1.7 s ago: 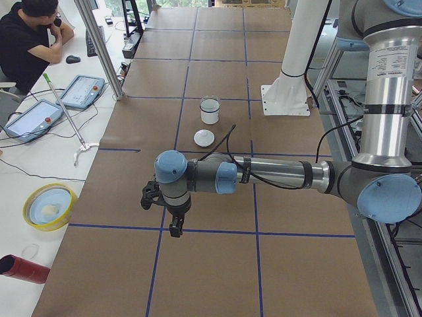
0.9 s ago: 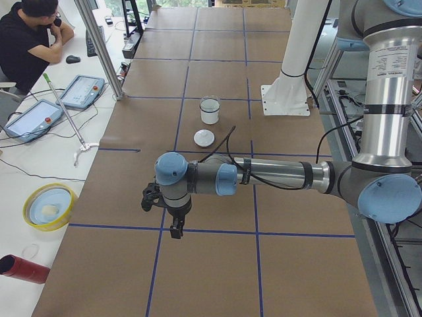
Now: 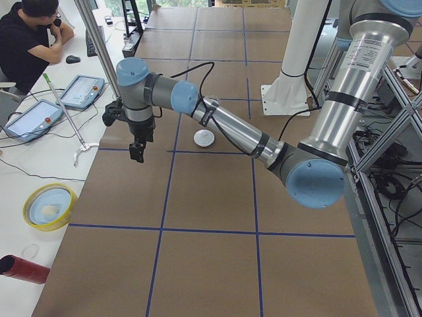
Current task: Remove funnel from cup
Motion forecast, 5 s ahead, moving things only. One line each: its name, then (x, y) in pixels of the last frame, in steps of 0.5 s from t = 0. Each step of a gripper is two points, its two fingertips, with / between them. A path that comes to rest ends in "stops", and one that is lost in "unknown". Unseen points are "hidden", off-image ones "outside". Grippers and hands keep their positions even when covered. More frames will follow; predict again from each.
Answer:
robot's left gripper: (142, 162)/(151, 143) (159, 117)/(167, 102) (177, 106)/(184, 94) (199, 108)/(203, 97) (205, 112)/(208, 102) (206, 113)/(209, 107) (207, 113)/(209, 108) (207, 114)/(209, 109) (208, 111)/(208, 110) (208, 110)/(209, 109) (209, 106)/(209, 105)

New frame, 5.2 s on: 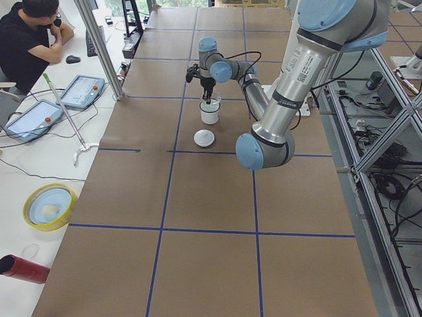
clear glass funnel: (211, 98) (204, 85) (196, 74) (178, 78) (168, 89) (163, 105) (159, 121) (157, 129) (158, 131) stops
robot's left gripper: (209, 104)/(209, 103) (207, 95)/(207, 95) (195, 80)/(195, 80) (176, 84)/(176, 83) (154, 97)/(154, 96) (148, 115)/(148, 115) (155, 130)/(155, 130) (158, 136)/(158, 136) (157, 137)/(158, 135) (156, 138)/(163, 130) (157, 129)/(166, 121)

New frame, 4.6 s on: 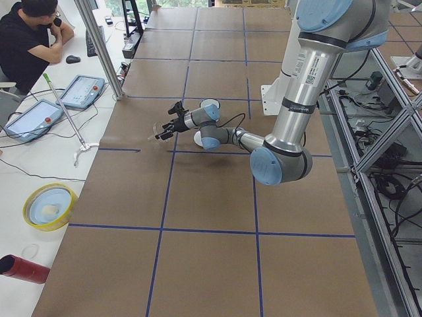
robot's left gripper: (156, 137)/(163, 128) (159, 130)/(168, 121) (170, 137)/(179, 126) (185, 137)/(190, 124) (191, 139)/(193, 126) (195, 139)/(196, 127) (201, 140)/(202, 128) (203, 140)/(204, 130) stops

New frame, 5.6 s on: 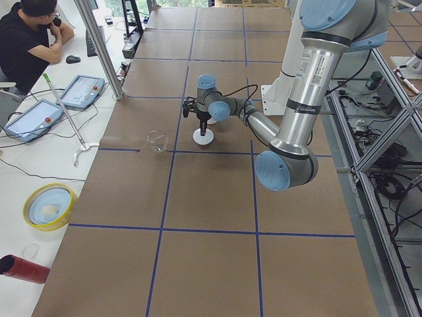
white round lid: (203, 136) (202, 127) (205, 118) (207, 108) (210, 98) (209, 99) (208, 101) stops
robot's left gripper: (203, 135)/(203, 131) (201, 126)/(201, 122) (202, 107)/(202, 102) (212, 94)/(211, 90) (210, 97)/(209, 93) (208, 100)/(207, 96) stops

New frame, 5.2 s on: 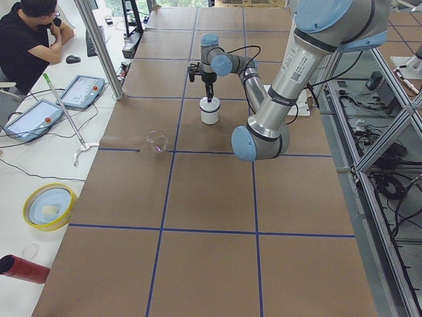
robot's left gripper: (210, 102)/(209, 98) (210, 102)/(209, 98) (211, 102)/(210, 98) (211, 103)/(210, 99) (211, 104)/(210, 95) (212, 100)/(210, 88) (198, 94)/(200, 82) (171, 111)/(178, 98) (153, 159)/(163, 143) (162, 204)/(172, 184) (170, 224)/(179, 202)

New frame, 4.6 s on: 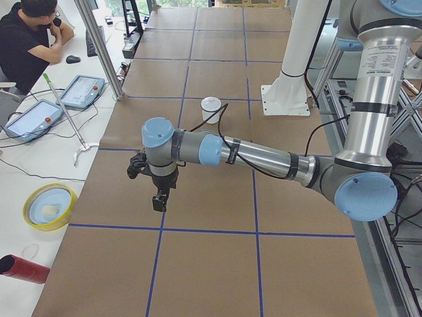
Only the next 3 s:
robot's left gripper: (164, 210)/(173, 190) (171, 227)/(181, 204) (182, 235)/(190, 211) stops

